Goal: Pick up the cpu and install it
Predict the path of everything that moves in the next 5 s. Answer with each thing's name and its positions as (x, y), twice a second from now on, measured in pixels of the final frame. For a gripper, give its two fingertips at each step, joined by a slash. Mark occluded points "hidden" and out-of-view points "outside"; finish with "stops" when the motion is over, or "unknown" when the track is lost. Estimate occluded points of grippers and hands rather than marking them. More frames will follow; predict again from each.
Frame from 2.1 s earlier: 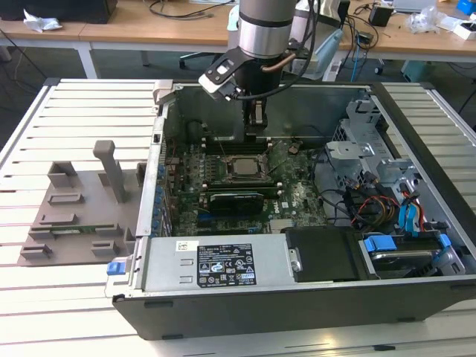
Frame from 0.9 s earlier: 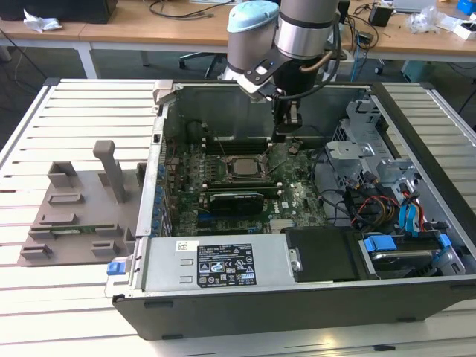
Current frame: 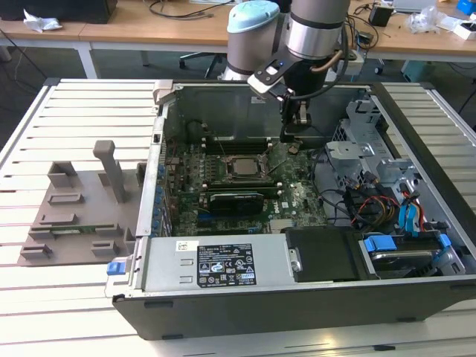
gripper: (285, 142)/(285, 142) (288, 142)/(288, 142) (291, 142)/(291, 142) (293, 142)/(293, 142) (296, 142)/(296, 142) (298, 142)/(298, 142) (301, 142)/(301, 142) (303, 142)/(303, 142) (306, 142)/(306, 142) (311, 142)/(311, 142) (315, 143)/(315, 142)

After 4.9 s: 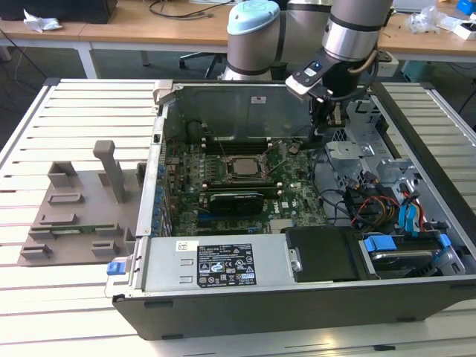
gripper: (314, 143)/(314, 142) (318, 143)/(318, 143) (321, 143)/(321, 143) (324, 143)/(324, 143) (326, 143)/(326, 143) (330, 144)/(329, 143) (329, 144)/(329, 143) (320, 144)/(320, 143) (310, 146)/(310, 146) (299, 150)/(298, 150) (291, 151)/(291, 151)

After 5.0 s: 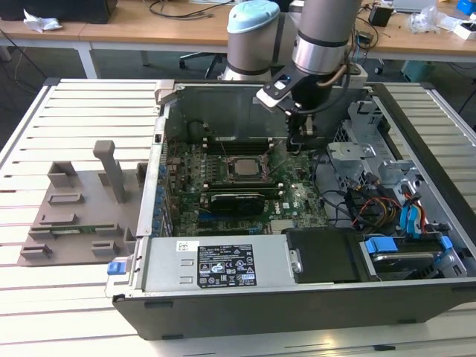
metal CPU socket retention frame: (277, 157) (274, 157) (272, 157) (269, 156) (264, 157) (255, 162) (248, 167) stops
gripper: (291, 151)/(291, 151) (286, 151)/(286, 151) (282, 151)/(282, 151) (279, 151)/(279, 151) (275, 151)/(275, 151) (271, 151)/(271, 151) (267, 151)/(267, 151) (262, 151)/(262, 151) (258, 151)/(258, 151) (253, 152)/(253, 152) (250, 152)/(250, 152)

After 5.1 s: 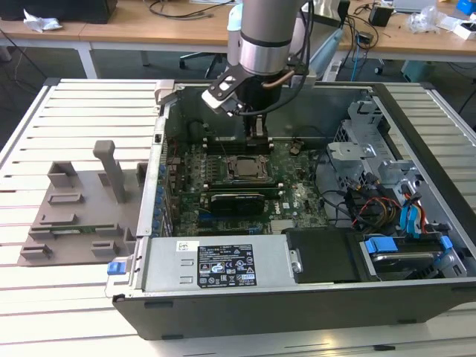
gripper: (250, 152)/(250, 152) (247, 153)/(247, 153) (245, 154)/(245, 154) (243, 156)/(243, 156) (240, 159)/(240, 158) (239, 162)/(239, 162) (235, 165)/(235, 165) (234, 167)/(234, 167) (233, 168)/(233, 168) (237, 168)/(237, 168) (238, 165)/(238, 165)

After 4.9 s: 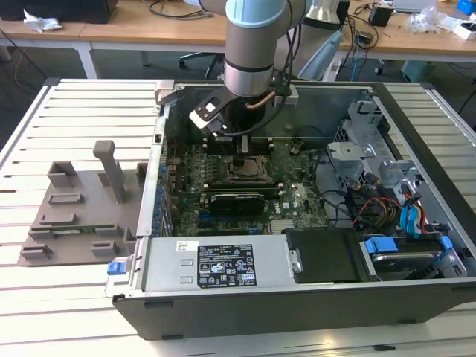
gripper: (238, 167)/(238, 166) (238, 161)/(238, 161) (238, 158)/(238, 158) (239, 153)/(239, 153) (239, 147)/(239, 147) (240, 143)/(240, 143) (240, 138)/(240, 138) stops

